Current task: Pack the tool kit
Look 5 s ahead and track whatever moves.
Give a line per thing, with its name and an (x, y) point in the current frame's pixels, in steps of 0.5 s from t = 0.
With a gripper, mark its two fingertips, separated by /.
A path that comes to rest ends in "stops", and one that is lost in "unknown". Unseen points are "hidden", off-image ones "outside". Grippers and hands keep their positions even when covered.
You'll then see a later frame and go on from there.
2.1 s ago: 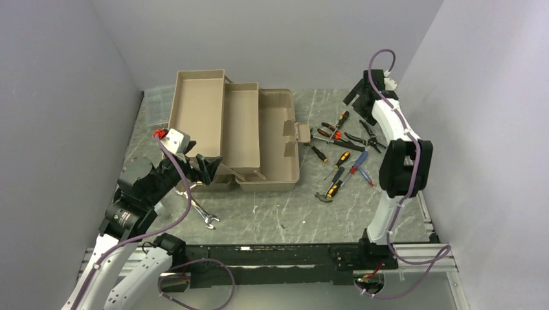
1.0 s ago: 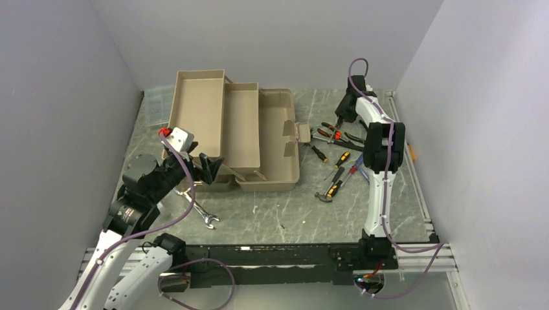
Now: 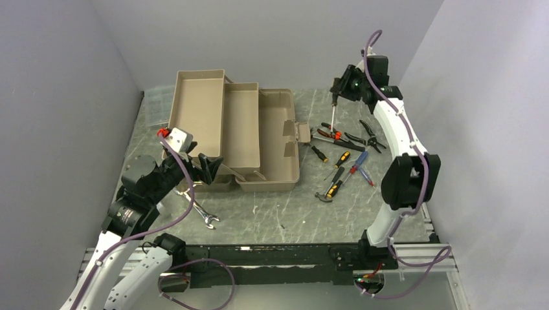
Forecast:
large black and yellow screwdriver: (335, 100) (286, 114) (274, 137) (276, 148) stops
robot's right gripper: (332, 91)/(336, 93) (274, 104)/(278, 105) (271, 127)/(276, 128) (271, 125)/(283, 127) (314, 119)/(327, 120) (315, 152)/(326, 153) (316, 154)/(326, 155) (316, 153)/(329, 153) (317, 141)/(331, 141) (313, 156)/(325, 156) (311, 160)/(320, 160)

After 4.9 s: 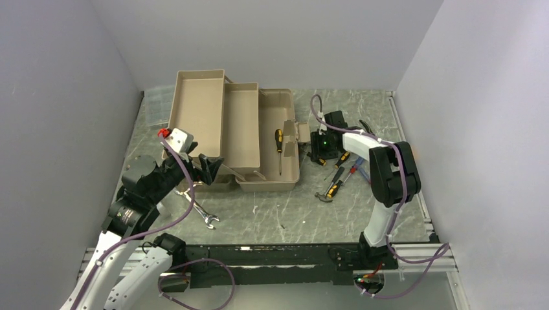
black and yellow screwdriver: (315, 158) (314, 166) (320, 167) (306, 146) (279, 139) hidden hidden hidden hidden hidden hidden
black and yellow screwdriver: (339, 164) hidden hidden (339, 164) (339, 164) (339, 164) (339, 164) (339, 164) (339, 164) (340, 164) (328, 143)
robot's right gripper: (311, 160)/(321, 159) (312, 174)/(317, 172) (317, 178)/(323, 178) (313, 142)/(319, 143) (270, 147)/(276, 148) (266, 148)/(275, 150) (291, 122)/(304, 126) (345, 147)/(358, 154) (341, 156)/(352, 162) (344, 154)/(349, 157) (342, 120)/(348, 123)

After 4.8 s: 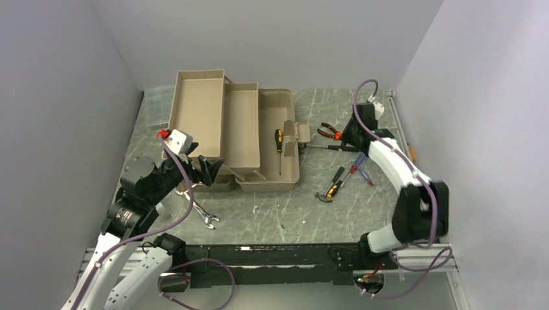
black and yellow screwdriver: (342, 146) (296, 138) (250, 130) (231, 136) (227, 138) stops
large blue and red screwdriver: (355, 167) hidden hidden (355, 167) (355, 167) (355, 167) (355, 167) (354, 166) (354, 156) (333, 137) (275, 132)
robot's right gripper: (345, 136)/(351, 138) (295, 110)/(300, 110) (240, 110)/(245, 110) (241, 111)/(254, 114) (322, 117)/(336, 123) (353, 146)/(366, 152) (358, 156)/(369, 161) (358, 157)/(361, 159) (363, 141)/(367, 143) (335, 122)/(338, 124) (269, 117)/(272, 117)

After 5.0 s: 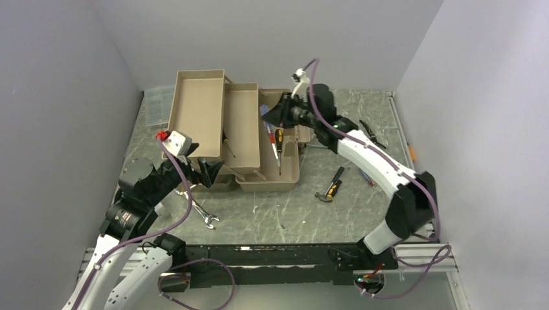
large blue and red screwdriver: (270, 132) (250, 132) (233, 133) (227, 134) stops
short black and yellow screwdriver: (336, 186) (336, 186) (336, 186) (336, 186) (336, 186) (336, 186) (338, 184) (340, 182) (344, 185) (347, 190) (347, 190)
robot's right gripper: (264, 117)/(267, 117) (239, 109)/(243, 110) (247, 109)/(263, 112) (321, 121)/(340, 128) (337, 167)/(349, 174) (331, 185)/(340, 190) (332, 186)/(338, 190) (337, 183)/(342, 186) (337, 170)/(339, 171) (321, 147)/(338, 154) (342, 182)/(361, 193)

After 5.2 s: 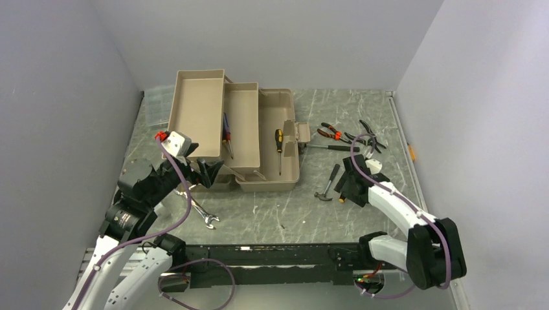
short black and yellow screwdriver: (347, 190) (349, 175) (307, 153) (275, 145) (274, 160) stops
robot's left gripper: (199, 144)/(223, 159) (199, 144)/(223, 159) (199, 144)/(223, 159) (199, 144)/(223, 159) (199, 144)/(223, 159) (199, 144)/(223, 159) (201, 144)/(225, 160) (248, 150)/(267, 165) (314, 167)/(332, 183) (319, 172)/(334, 185) (323, 179)/(331, 185)
robot's right gripper: (341, 190)/(356, 199) (347, 185)/(350, 187) (306, 149)/(309, 150) (268, 150)/(272, 150) (273, 149)/(285, 150) (338, 143)/(349, 148) (356, 152)/(369, 163) (365, 157)/(373, 169) (393, 152)/(401, 167) (400, 156)/(408, 173) (397, 157)/(406, 174)

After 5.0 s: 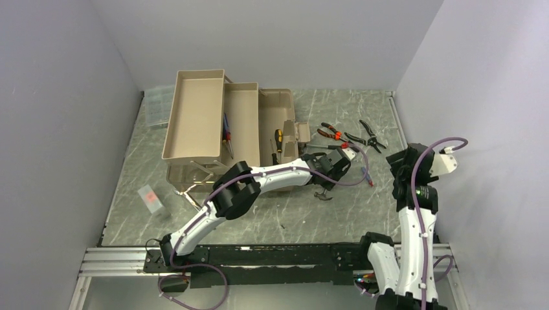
small claw hammer: (329, 184) (316, 191) (329, 194) (335, 194) (335, 194) (335, 195) (334, 194) (329, 189) (325, 184) (321, 183) hidden
robot's left gripper: (324, 179)/(330, 184) (316, 192)/(316, 192) (321, 186)/(321, 186) (321, 186)/(323, 187) (314, 184)/(319, 189) (309, 180)/(317, 188) (308, 176)/(318, 186) (316, 180)/(329, 196) (321, 184)/(332, 196) (315, 181)/(326, 195) (312, 165)/(324, 182)
robot's right gripper: (397, 158)/(406, 174) (364, 166)/(376, 180) (344, 179)/(354, 190) (348, 174)/(359, 186) (346, 179)/(357, 191) (342, 183)/(351, 190) (345, 185)/(346, 186) (340, 178)/(341, 178) (339, 177)/(340, 177) (335, 171)/(347, 181) (325, 169)/(336, 177)

